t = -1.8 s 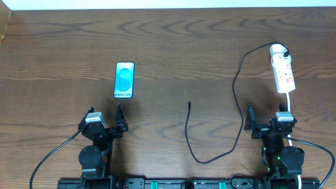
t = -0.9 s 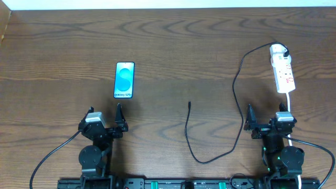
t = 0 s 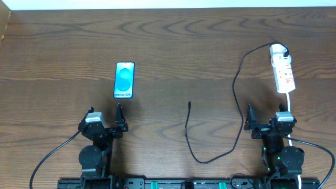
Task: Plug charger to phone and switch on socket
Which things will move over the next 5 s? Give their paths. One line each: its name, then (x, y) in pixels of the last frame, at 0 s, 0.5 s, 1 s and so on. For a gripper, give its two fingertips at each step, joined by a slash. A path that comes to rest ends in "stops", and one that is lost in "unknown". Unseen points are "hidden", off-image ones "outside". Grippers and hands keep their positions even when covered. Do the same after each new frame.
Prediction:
robot's left gripper: (94, 108)/(119, 105) (94, 108)/(119, 105) (94, 108)/(119, 105) (94, 109)/(120, 106) (83, 99)/(112, 97) (72, 84)/(104, 81) (80, 73)/(110, 70) (96, 76)/(121, 72) (99, 76)/(125, 73) (97, 71)/(123, 69) (106, 75)/(131, 73)

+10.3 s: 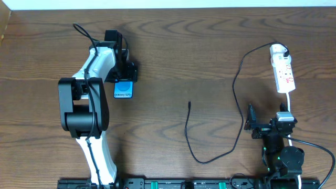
blue-screen smartphone: (124, 80) (123, 80) (123, 80) (123, 80) (123, 80) (123, 80) (122, 76) (122, 74) (128, 75) (153, 74) (163, 66)
robot's left gripper: (115, 80)/(134, 80) (115, 80)/(133, 80) (116, 80)/(133, 80) (116, 80)/(133, 80) (116, 80)/(133, 80) (116, 80)/(133, 80) (115, 79)/(132, 79) (110, 69)/(128, 69) (125, 76)/(142, 72) (153, 79)/(160, 62) (163, 75)/(164, 52)

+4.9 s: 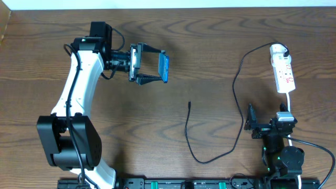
blue-screen smartphone: (163, 67) (164, 65) (164, 65) (164, 65) (164, 65) (164, 65) (161, 68) (148, 73) (140, 76) stops
robot's left gripper: (162, 75)/(164, 53) (163, 74)/(165, 51) (163, 74)/(165, 51) (163, 74)/(165, 51) (163, 74)/(165, 51) (163, 74)/(165, 51) (162, 76)/(164, 53) (144, 84)/(150, 65) (136, 85)/(142, 67) stops
robot's right gripper: (250, 105)/(279, 104) (250, 105)/(279, 104) (250, 105)/(279, 104) (250, 105)/(279, 104) (250, 105)/(279, 104) (250, 105)/(279, 104) (250, 105)/(279, 104) (250, 105)/(279, 104) (250, 105)/(279, 104) (256, 100)/(288, 98) (271, 89)/(309, 89)

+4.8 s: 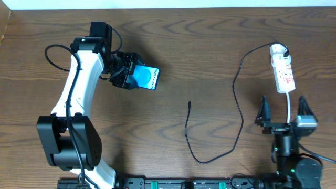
blue-screen smartphone: (140, 76) (141, 76) (147, 77) (161, 78) (172, 76) (174, 78) (176, 78) (179, 76) (182, 74) (185, 70) (187, 59)
robot's left gripper: (138, 85)/(143, 66) (138, 85)/(143, 66) (146, 86)/(151, 68) (157, 87)/(161, 69) (170, 86)/(173, 67) (172, 87)/(175, 68) (173, 88)/(177, 69) (173, 88)/(176, 69) (173, 88)/(180, 65) (166, 75)/(178, 52) (167, 71)/(175, 46)
robot's right gripper: (265, 97)/(299, 96) (250, 68)/(280, 65) (205, 61)/(215, 64) (177, 78)/(186, 83) (175, 79)/(184, 84) (178, 79)/(182, 82) (180, 81)/(180, 81) (180, 81)/(180, 81) (180, 80)/(180, 80) (192, 73)/(192, 73) (191, 56)/(191, 56)

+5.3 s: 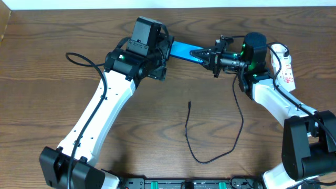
blue-screen smartphone: (188, 53) (189, 53) (189, 52) (190, 51) (190, 51) (190, 51) (190, 53) (174, 51) (152, 55) (131, 53) (117, 51)
robot's left gripper: (164, 66)/(171, 40) (175, 65)/(180, 38) (176, 64)/(180, 38) (179, 59)/(182, 34) (180, 50)/(181, 42) (181, 46)/(181, 45) (180, 48)/(180, 47) (169, 44)/(170, 43) (158, 44)/(158, 44) (138, 42)/(138, 41) (123, 39)/(123, 39)
robot's right gripper: (190, 54)/(190, 54) (190, 54)/(190, 54) (190, 51)/(190, 51) (190, 51)/(190, 51) (190, 51)/(190, 51) (190, 52)/(190, 52) (191, 41)/(189, 61) (197, 39)/(195, 62) (189, 50)/(190, 63) (165, 72)/(173, 79) (177, 91)/(195, 98)

